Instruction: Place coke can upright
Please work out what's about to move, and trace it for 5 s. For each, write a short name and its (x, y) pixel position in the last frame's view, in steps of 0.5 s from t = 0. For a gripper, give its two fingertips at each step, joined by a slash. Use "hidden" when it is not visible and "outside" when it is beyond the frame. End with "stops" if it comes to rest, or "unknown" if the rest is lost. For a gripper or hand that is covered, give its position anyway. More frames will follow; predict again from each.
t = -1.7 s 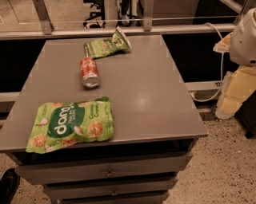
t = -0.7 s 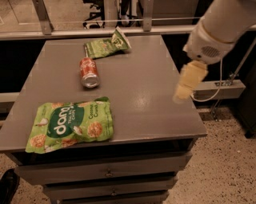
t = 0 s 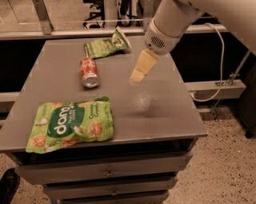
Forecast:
red coke can: (90, 72) (90, 72) (90, 72) (90, 72) (90, 72) (90, 72) (90, 72) (90, 72) (90, 72) (90, 71) (92, 66)
robot gripper: (133, 83)/(149, 42) (124, 81)/(141, 42) (115, 80)/(132, 41) (90, 69)/(116, 38) (74, 61)/(106, 35) (66, 66)/(108, 46) (66, 70)/(110, 53) (66, 73)/(111, 56) (70, 73)/(107, 59) (77, 72)/(101, 63) (80, 65)/(98, 57)

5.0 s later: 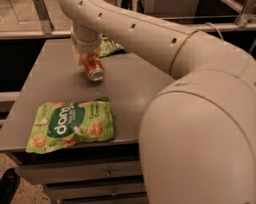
red coke can: (92, 66) (95, 59) (100, 51) (102, 46) (98, 46) (98, 51) (99, 55) (103, 58) (106, 59) (108, 61) (109, 64)
robot gripper: (80, 65)/(98, 57) (79, 53)/(94, 45) (83, 44)/(94, 36) (86, 38)/(95, 30) (82, 39)/(91, 29) (82, 43)/(91, 34) (84, 48)/(93, 37) (89, 53)/(97, 38) (93, 55)/(101, 39) (96, 57)/(103, 41) (97, 62)/(103, 44)

